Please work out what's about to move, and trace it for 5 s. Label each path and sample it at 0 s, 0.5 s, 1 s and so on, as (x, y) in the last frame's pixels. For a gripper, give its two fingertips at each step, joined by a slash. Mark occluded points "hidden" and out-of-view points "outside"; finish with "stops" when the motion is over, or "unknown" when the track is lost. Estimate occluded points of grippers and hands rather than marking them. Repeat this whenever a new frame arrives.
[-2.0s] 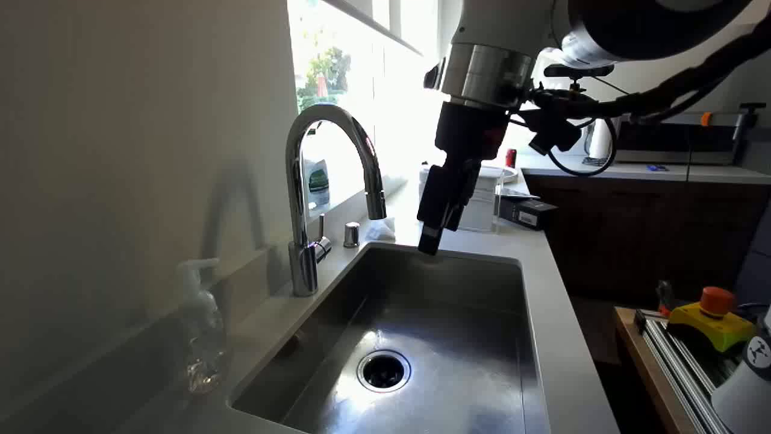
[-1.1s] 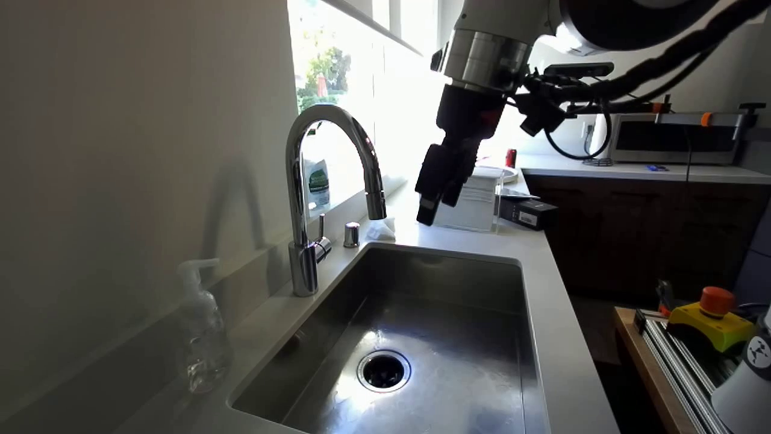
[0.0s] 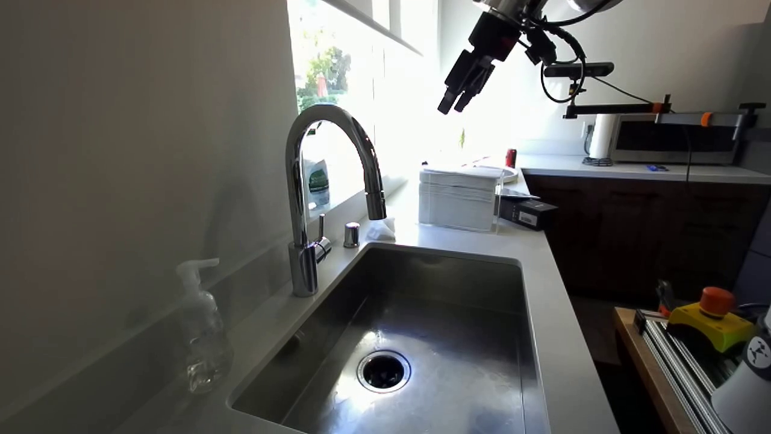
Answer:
gripper: (457, 111)/(442, 113) (472, 115)/(455, 122) (490, 116)/(470, 123) (489, 124)/(472, 129) (488, 131)/(473, 136) (486, 132)/(471, 138) (483, 135)/(474, 142) (489, 145)/(483, 153) (491, 153)/(487, 161) (483, 159)/(478, 168) (477, 163)/(472, 172)

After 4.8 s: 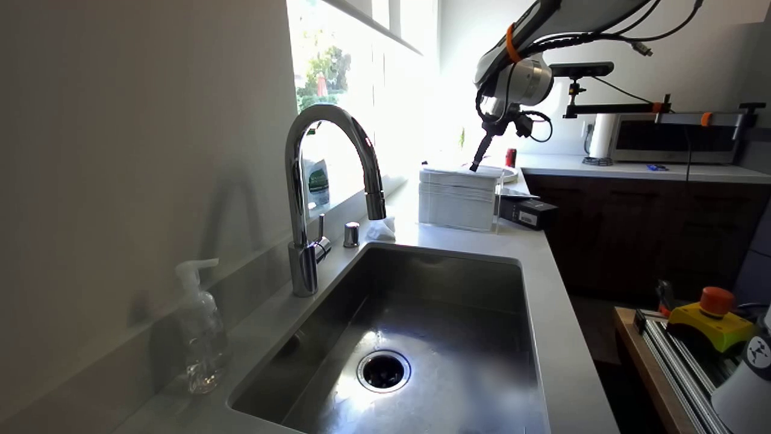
clear holder with white paper towels: (459, 199) (459, 199) (459, 199) (459, 199) (460, 198) (456, 197) (452, 197) (453, 197) (454, 197) (453, 197) (443, 200)
gripper: (479, 161)/(473, 170) (477, 165)/(471, 174) (477, 167)/(471, 175) (477, 170)/(471, 177) (477, 172)/(475, 178) (470, 172)/(473, 180) (464, 172)/(468, 180) (461, 168)/(470, 177) (457, 171)/(474, 180) (455, 171)/(476, 179) (444, 173)/(468, 181)

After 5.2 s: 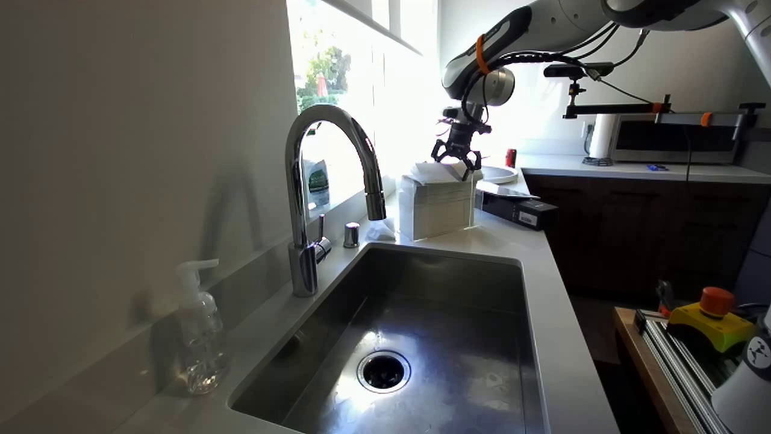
gripper: (439, 174)/(464, 181) (436, 174)/(463, 180) (437, 174)/(464, 180) (437, 175)/(465, 179) (433, 176)/(460, 177) (430, 176)/(456, 176) (431, 174)/(457, 175) (433, 172)/(459, 173) (434, 162)/(461, 163) (435, 147)/(463, 149) (443, 137)/(473, 140)

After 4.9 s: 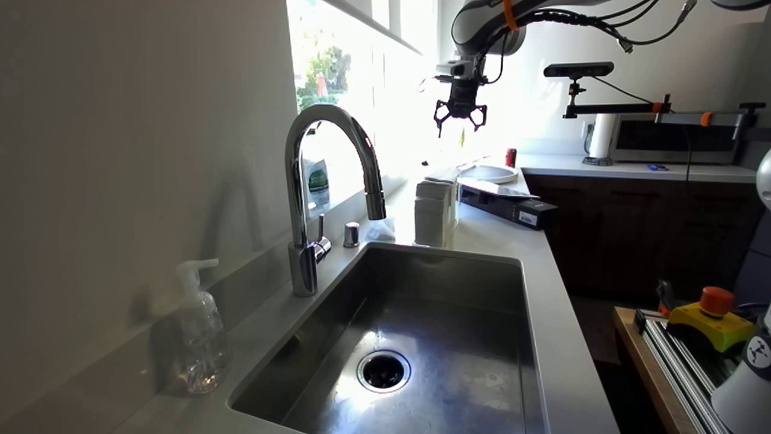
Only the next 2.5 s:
gripper: (442, 138)/(471, 141) (455, 129)/(484, 135) (463, 132)/(491, 141) (462, 133)/(488, 145) (465, 133)/(485, 145) (471, 131)/(480, 141)

